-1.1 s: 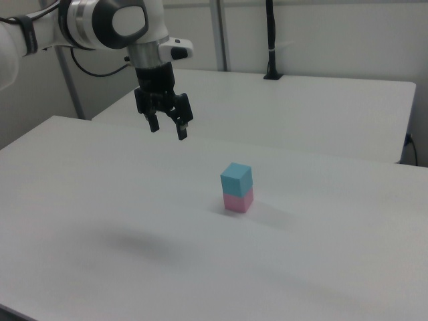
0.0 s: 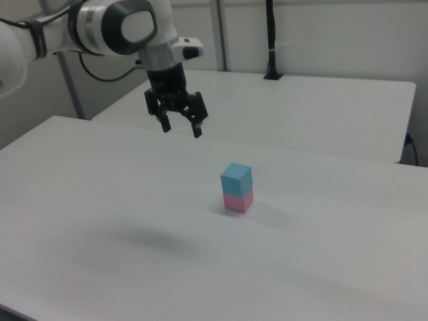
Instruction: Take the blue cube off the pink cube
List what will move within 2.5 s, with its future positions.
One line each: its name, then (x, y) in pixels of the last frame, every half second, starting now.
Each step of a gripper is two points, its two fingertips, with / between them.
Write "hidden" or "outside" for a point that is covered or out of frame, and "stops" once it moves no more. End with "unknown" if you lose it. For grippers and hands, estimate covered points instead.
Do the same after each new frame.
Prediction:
blue cube: (237, 180) (237, 180) (233, 179) (212, 173) (192, 167) (175, 180)
robot gripper: (167, 131)/(198, 136) (194, 155)/(224, 160) (212, 173)/(241, 179) (194, 167)/(219, 175) (177, 161)/(197, 172) (160, 174)/(183, 178)

